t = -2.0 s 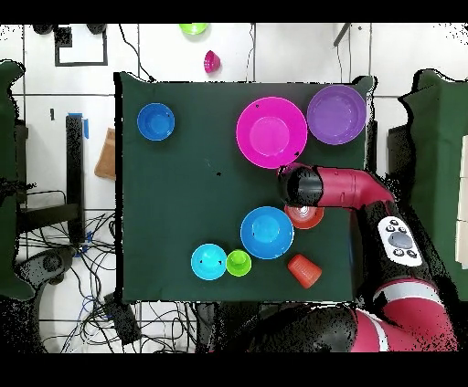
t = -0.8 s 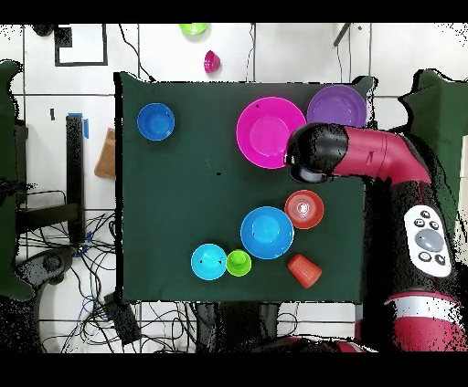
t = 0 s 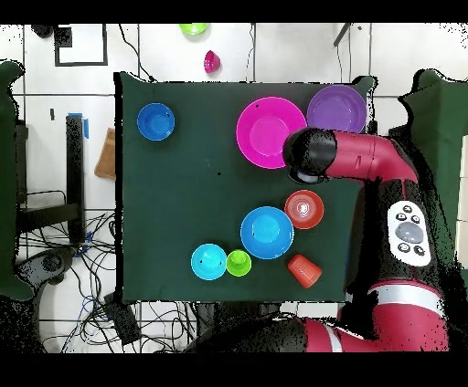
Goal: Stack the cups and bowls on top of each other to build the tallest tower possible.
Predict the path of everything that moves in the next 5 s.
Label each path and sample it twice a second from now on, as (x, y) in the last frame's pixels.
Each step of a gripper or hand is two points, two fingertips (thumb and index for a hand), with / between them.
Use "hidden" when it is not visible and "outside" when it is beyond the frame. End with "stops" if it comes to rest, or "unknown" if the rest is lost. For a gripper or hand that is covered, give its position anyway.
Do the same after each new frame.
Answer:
flat brown bag: (126, 157) (126, 157) (126, 157) (104, 96) hidden hidden hidden hidden hidden hidden hidden
human hand: outside outside (104, 110)/(105, 123) (77, 70)/(74, 80) outside outside outside outside outside outside outside
gripper: (305, 158)/(320, 162) (311, 151)/(325, 155) (312, 165)/(326, 169) (308, 163)/(321, 169) (314, 165)/(327, 172) (302, 171)/(315, 175) (279, 167)/(292, 171) (294, 162)/(306, 168) (296, 166)/(309, 172) (295, 167)/(309, 174) (292, 153)/(306, 160)

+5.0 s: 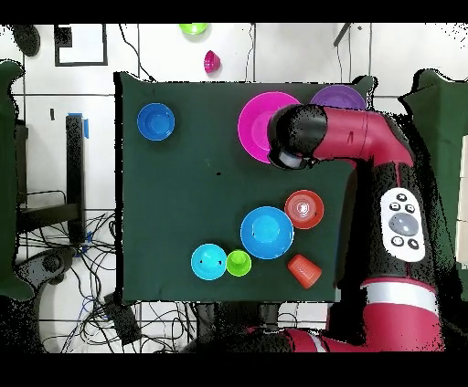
gripper: (291, 147)/(305, 153) (282, 132)/(295, 138) (284, 119)/(297, 124) (282, 120)/(294, 125) (277, 125)/(289, 130) (277, 124)/(289, 129) (283, 118)/(296, 123) (305, 118)/(318, 123) (314, 119)/(328, 121) (302, 101)/(316, 101) (281, 99)/(295, 99)

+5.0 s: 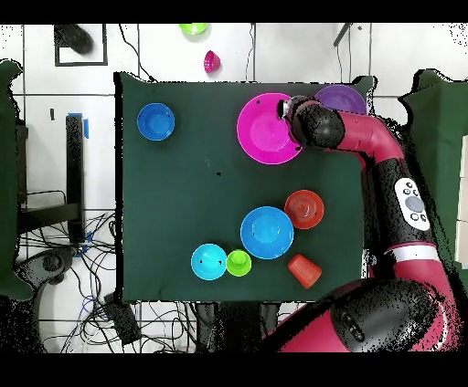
large pink bowl: (273, 129) (271, 130) (267, 123) (255, 108) (248, 106) (247, 112) (250, 118) (252, 126) (257, 136) (266, 156) (275, 170)
gripper: (283, 100)/(297, 99) (277, 98)/(291, 97) (279, 97)/(290, 96) (285, 96)/(285, 96) (283, 94)/(283, 94) (273, 101)/(273, 101) (264, 104)/(264, 104) (267, 112)/(267, 112) (268, 124)/(268, 124) (278, 149)/(278, 149) (290, 166)/(290, 166)

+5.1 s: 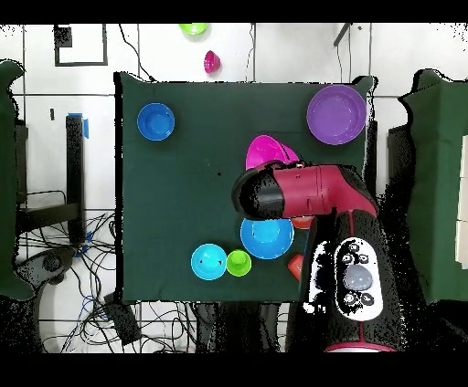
large pink bowl: (276, 172) (282, 175) (285, 184) (297, 182) (314, 185) (333, 191) (339, 191) (340, 188) (325, 184) (315, 184) (317, 188)
gripper: (290, 166)/(290, 166) (296, 169)/(296, 169) (297, 179)/(297, 179) (300, 178)/(300, 178) (320, 184)/(320, 184) (338, 192)/(338, 192) (348, 193)/(348, 193) (354, 191)/(354, 191) (333, 187)/(333, 187) (316, 185)/(316, 185) (321, 190)/(321, 190)

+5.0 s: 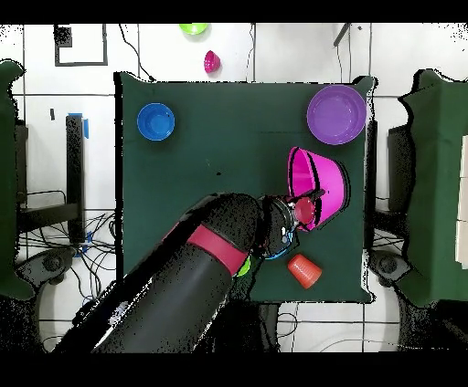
large pink bowl: (317, 188) (315, 191) (311, 195) (299, 198) (293, 200) (296, 200) (298, 200) (298, 199) (294, 193) (294, 180) (304, 165)
gripper: (321, 190)/(321, 190) (320, 194)/(320, 194) (322, 202)/(322, 202) (311, 206)/(311, 206) (297, 207)/(297, 207) (301, 210)/(301, 210) (305, 211)/(305, 211) (307, 211)/(307, 211) (302, 209)/(316, 214) stops

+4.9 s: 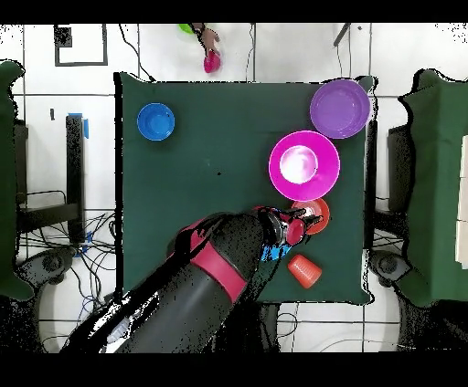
gripper: (304, 210)/(318, 215) (306, 209)/(320, 215) (324, 197)/(337, 205) (340, 193)/(352, 201) (315, 173)/(327, 180) (296, 163)/(306, 169) (278, 177)/(289, 181) (276, 164)/(289, 165) (237, 151)/(251, 150) (232, 157)/(247, 157) (295, 161)/(307, 166)

